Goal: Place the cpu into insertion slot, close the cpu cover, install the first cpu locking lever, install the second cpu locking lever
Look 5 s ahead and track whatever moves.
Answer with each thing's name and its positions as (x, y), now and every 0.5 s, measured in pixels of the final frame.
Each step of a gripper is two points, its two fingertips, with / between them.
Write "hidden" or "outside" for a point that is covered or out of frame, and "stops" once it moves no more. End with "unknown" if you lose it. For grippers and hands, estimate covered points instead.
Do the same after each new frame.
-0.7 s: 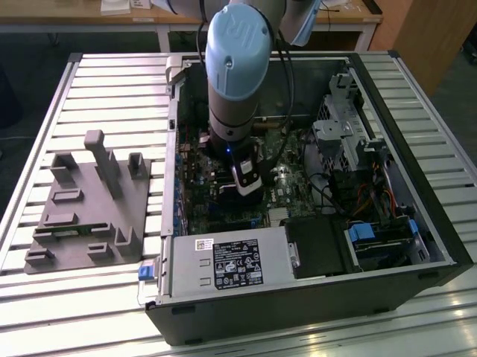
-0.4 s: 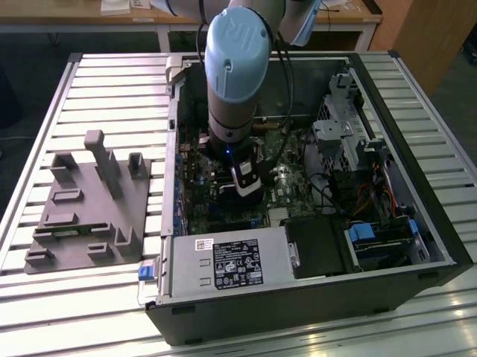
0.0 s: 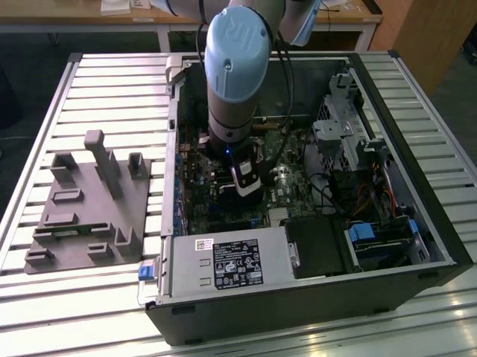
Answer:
gripper: (222, 189)/(222, 189) (222, 186)/(221, 186) (222, 185)/(222, 185) (223, 189)/(223, 189) (227, 189)/(227, 189) (238, 188)/(238, 188) (242, 187)/(242, 187) (242, 183)/(242, 183) (241, 177)/(241, 177) (242, 179)/(242, 179) (245, 180)/(244, 180)

